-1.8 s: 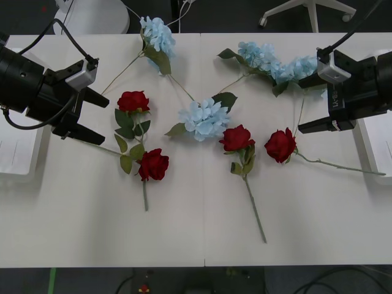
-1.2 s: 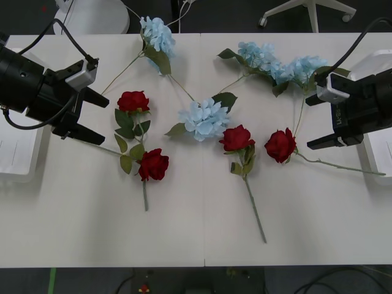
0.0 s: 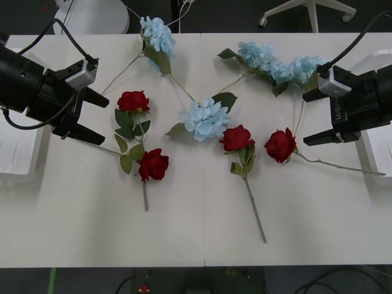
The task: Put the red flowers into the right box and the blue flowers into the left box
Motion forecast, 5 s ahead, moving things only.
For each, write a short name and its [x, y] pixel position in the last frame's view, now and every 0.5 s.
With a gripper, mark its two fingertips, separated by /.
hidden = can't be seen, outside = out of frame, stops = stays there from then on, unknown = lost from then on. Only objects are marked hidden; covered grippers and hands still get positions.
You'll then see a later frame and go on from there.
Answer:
red rose: [129, 157] [129, 157] [129, 157] [129, 157] [129, 157] [129, 157] [129, 153] [130, 142] [141, 94] [157, 69] [179, 59]
robot's left gripper: [102, 139]/[107, 106] [80, 132]/[85, 94] [67, 143]/[70, 108] [76, 157]/[85, 124] [92, 161]/[107, 132] [102, 168]/[117, 141] [107, 156]/[111, 150] [110, 140]/[110, 139] [125, 111]/[125, 111] [141, 94]/[140, 93] [163, 57]/[162, 57]
robot's right gripper: [306, 138]/[305, 100] [315, 145]/[312, 107] [343, 156]/[345, 121] [337, 161]/[341, 128] [316, 169]/[321, 138] [305, 167]/[313, 139] [306, 170]/[315, 142] [304, 171]/[312, 148] [307, 161]/[309, 156] [302, 157]/[302, 157] [334, 107]/[334, 107]

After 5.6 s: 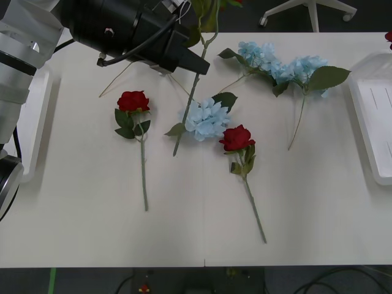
red rose: [204, 47] [212, 49] [212, 56] [212, 57] stops
robot's left gripper: [207, 67]/[207, 67] [217, 66]/[217, 66] [215, 75]/[215, 75] [216, 74]/[215, 74] stops
robot's right gripper: outside outside outside [382, 96]/outside [315, 98]/[332, 95] [282, 129]/[286, 132] [243, 153]/[249, 152] [209, 147]/[217, 148] [183, 142]/[193, 145] [175, 136]/[179, 138] [177, 137]/[178, 137]

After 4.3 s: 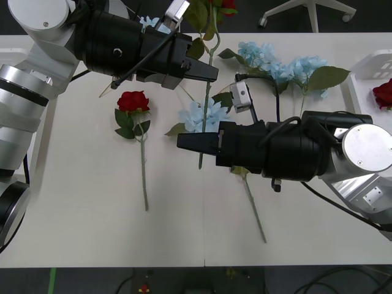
red rose: [212, 57] [211, 59] [227, 58] [268, 56] [301, 54] hidden hidden hidden hidden hidden hidden
robot's left gripper: [216, 74]/[216, 74] [216, 74]/[216, 74] [223, 68]/[210, 79] [222, 70]/[206, 83] [151, 70]/[132, 66] [88, 74]/[64, 56] [100, 85]/[79, 62] [123, 93]/[104, 69] [129, 84]/[108, 63] [149, 85]/[126, 80] [154, 103]/[124, 103]
robot's right gripper: [177, 138]/[184, 142] [177, 137]/[178, 138] [177, 137]/[178, 137] [203, 139]/[204, 139] [333, 117]/[334, 117] outside outside outside outside [383, 117]/outside [295, 100]/[320, 107]

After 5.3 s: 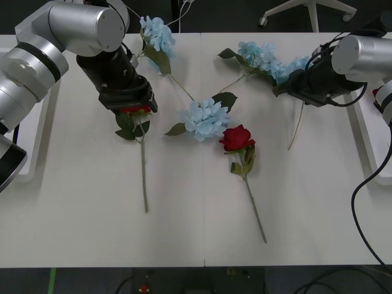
red rose: [137, 138] [137, 138] [137, 138] [137, 138] [136, 133] [133, 119] [131, 106] [116, 88] [129, 65] [151, 52] [180, 57]
blue hydrangea: [306, 89] [306, 89] [306, 89] [306, 91] [293, 83] [262, 58] [232, 33] [227, 28] [238, 38] [301, 105] [305, 115]
robot's left gripper: [154, 109]/[122, 112] [154, 127]/[123, 125] [148, 135]/[118, 135] [149, 138]/[120, 137] [144, 139]/[129, 137] [139, 136]/[138, 136] [142, 107]/[142, 107] [125, 86]/[125, 86] [139, 62]/[139, 62] [162, 36]/[162, 36] [206, 45]/[206, 45]
robot's right gripper: [282, 90]/[305, 101] [289, 93]/[312, 103] [286, 101]/[309, 109] [296, 108]/[300, 109] [300, 106]/[301, 106] [275, 64]/[275, 64] [229, 45]/[229, 45] [224, 43]/[224, 43] [237, 59]/[238, 59] [311, 123]/[311, 123] [317, 149]/[325, 146]

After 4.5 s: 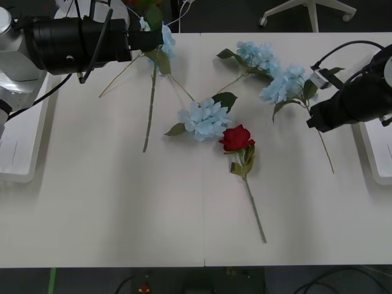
red rose: [151, 52] [180, 57] [209, 61] [227, 64] [228, 64] [228, 64] [228, 65] [231, 66] [245, 66] [312, 48] hidden
blue hydrangea: [301, 105] [305, 115] [310, 124] [312, 130] stops
robot's left gripper: [162, 36]/[162, 36] [206, 45]/[206, 45] [235, 47]/[234, 47] [240, 48]/[240, 48] [241, 48]/[241, 48] [241, 48]/[241, 48] [241, 48]/[241, 48] [245, 47]/[237, 49] [247, 46]/[236, 50] [197, 44]/[183, 43] [126, 51]/[100, 45]
robot's right gripper: [311, 123]/[311, 123] [317, 149]/[325, 146] [314, 149]/[332, 142] [283, 140]/[290, 141] [234, 144]/[241, 146] [200, 141]/[208, 143] [198, 141]/[198, 141] [198, 141]/[198, 141] [203, 138]/[204, 138] [286, 116]/[286, 116] outside

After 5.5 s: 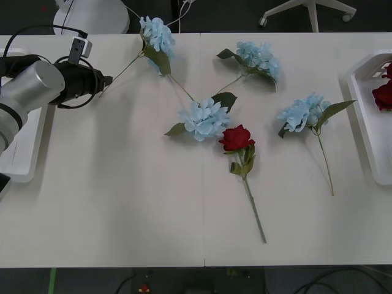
blue hydrangea: [312, 130] [312, 130] [312, 130] [312, 130] [312, 130] [312, 130] [312, 130] [309, 131] [301, 113] [262, 53] [213, 21]
robot's left gripper: [110, 78]/[82, 69] [111, 96]/[85, 84] [109, 100]/[93, 93] [106, 100]/[106, 100] [136, 90]/[136, 90] [119, 81]/[119, 81] [88, 70]/[88, 70] [87, 58]/[87, 58] [101, 64]/[101, 64] [118, 73]/[116, 72] [124, 61]/[97, 37]
robot's right gripper: outside outside outside outside [348, 137]/[369, 122] [306, 137]/[330, 130] [305, 144]/[328, 138] [308, 148]/[315, 146] [309, 136]/[309, 136] [265, 67]/[265, 67] [201, 26]/[201, 26]

